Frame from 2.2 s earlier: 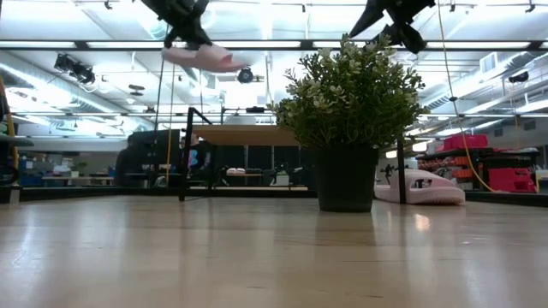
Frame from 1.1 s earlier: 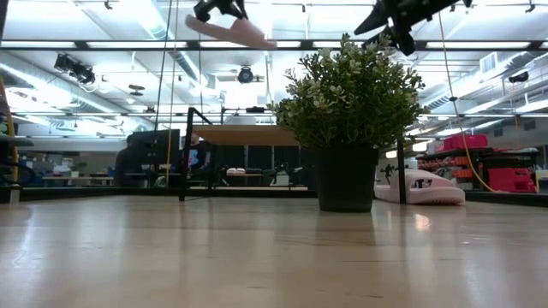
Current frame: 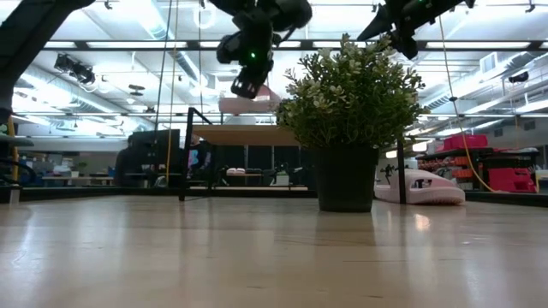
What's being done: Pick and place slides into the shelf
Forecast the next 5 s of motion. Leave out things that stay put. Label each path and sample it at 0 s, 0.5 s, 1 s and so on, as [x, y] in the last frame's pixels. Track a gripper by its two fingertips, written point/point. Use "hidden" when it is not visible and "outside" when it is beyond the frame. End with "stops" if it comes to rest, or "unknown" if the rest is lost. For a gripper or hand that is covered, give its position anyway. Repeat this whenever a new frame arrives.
pink slide sandal: [252, 101] [254, 110] [255, 118] [255, 120] [255, 120] [255, 120] [256, 119] [257, 119] stops
robot's left gripper: [256, 85]/[256, 84] [265, 100]/[265, 100] [268, 102]/[268, 101] [264, 103]/[264, 102] [265, 104]/[266, 102] [265, 105]/[267, 101] [267, 106]/[270, 99] [269, 107]/[273, 97] [272, 108]/[277, 95] [275, 110]/[280, 97] [276, 111]/[282, 95]

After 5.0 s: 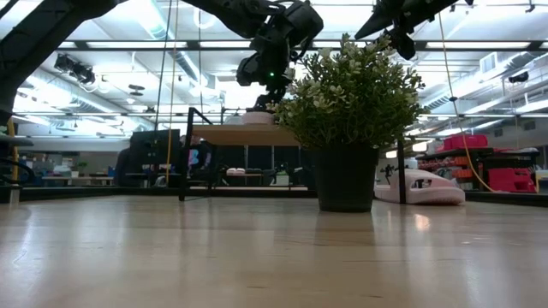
robot's left gripper: [276, 111]/[282, 95] [276, 107]/[282, 89] [275, 103]/[282, 85] [276, 114]/[283, 98] [279, 107]/[285, 90] [269, 80]/[281, 65] [262, 52]/[279, 38] [245, 47]/[259, 36] [225, 52]/[231, 41] [227, 45]/[233, 32] [230, 38]/[235, 26]
robot's right gripper: [355, 37]/[361, 51] [355, 38]/[361, 52] [355, 39]/[361, 53] [355, 38]/[361, 53] [355, 38]/[361, 53] [366, 55]/[374, 68] [388, 84]/[399, 94] [414, 90]/[430, 99] [438, 106]/[454, 113] [448, 152]/[475, 158] [427, 153]/[451, 164]

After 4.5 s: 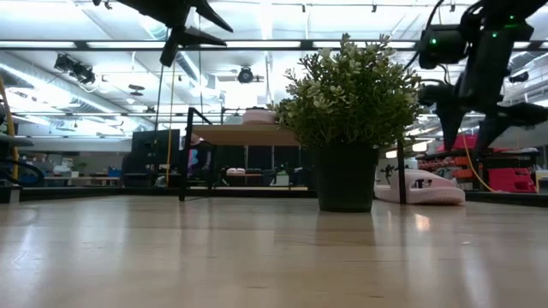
pink slide sandal: [419, 188] [419, 188] [419, 188] [419, 188] [419, 188] [426, 182] [432, 176] [439, 170] [434, 134] [424, 88] [410, 38]
robot's left gripper: [227, 45]/[233, 32] [230, 38]/[235, 26] [232, 31]/[236, 19] [233, 24]/[237, 13] stops
robot's right gripper: [448, 152]/[475, 158] [427, 153]/[451, 164] [429, 154]/[451, 166] [424, 157]/[443, 170] [426, 171]/[446, 183] [422, 175]/[439, 186] [435, 176]/[436, 177] [454, 149]/[454, 149] [444, 109]/[444, 109] [427, 67]/[427, 67] [413, 15]/[413, 15]

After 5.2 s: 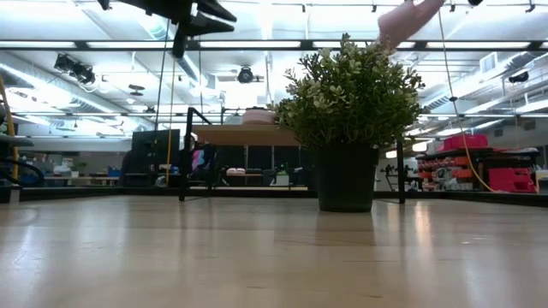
pink slide sandal: [406, 21] [353, 15] [297, 0] [274, 2] hidden [256, 1] [263, 2] [256, 1] [252, 0] [258, 0] [268, 3]
robot's left gripper: [235, 28]/[237, 20] [233, 31]/[234, 25] [214, 17]/[217, 3] [222, 1]/outside [235, 3]/outside outside [232, 14]/outside [238, 9]/outside [236, 9]/outside [232, 3]/outside [239, 6]/outside
robot's right gripper: [406, 2]/[406, 2] outside outside outside outside outside outside outside outside outside outside

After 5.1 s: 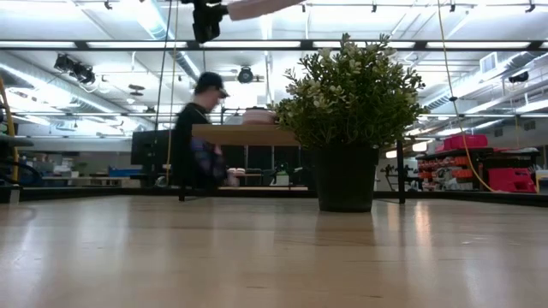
pink slide sandal: [261, 118] [261, 118] [261, 118] [261, 118] [261, 118] [261, 118] [261, 118] [261, 118] [272, 118] [277, 117] [281, 116]
pink slide sandal: [270, 3] [258, 0] [258, 0] [267, 1] [277, 0] [265, 23] [239, 62] [237, 93] [248, 102] stops
wooden shelf with black frame: [293, 147] [293, 147] [293, 147] [293, 147] [293, 147] [293, 147] [293, 147] [293, 147] [306, 147] [313, 147] [318, 147]
robot's left gripper: [240, 10]/outside [238, 21]/outside [242, 12]/outside [244, 12]/[245, 2] [245, 6]/outside [233, 26]/[236, 17] [221, 57]/[226, 52] [217, 87]/[223, 83] [233, 104]/[239, 100] [245, 97]/[250, 93] [240, 101]/[249, 95]
robot's right gripper: outside outside outside outside outside outside outside stops

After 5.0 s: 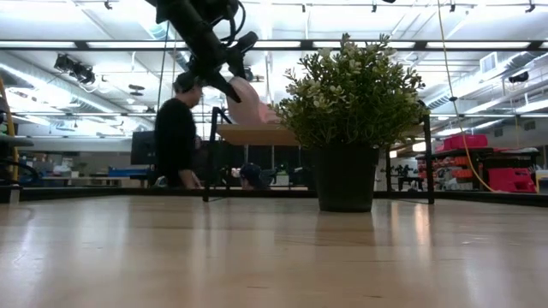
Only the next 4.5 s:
robot's left gripper: [240, 102]/[249, 95] [240, 102]/[254, 91] [241, 101]/[258, 87] [243, 98]/[260, 83] [234, 104]/[255, 87] [235, 96]/[256, 77] [227, 92]/[248, 72] [218, 63]/[236, 43] [201, 34]/[215, 13] [195, 27]/[208, 6]
robot's right gripper: outside outside outside outside/[336, 1] outside outside/[327, 4] outside/[317, 0] [287, 2]/[289, 12] [262, 60]/[265, 56] [251, 87]/[255, 79]

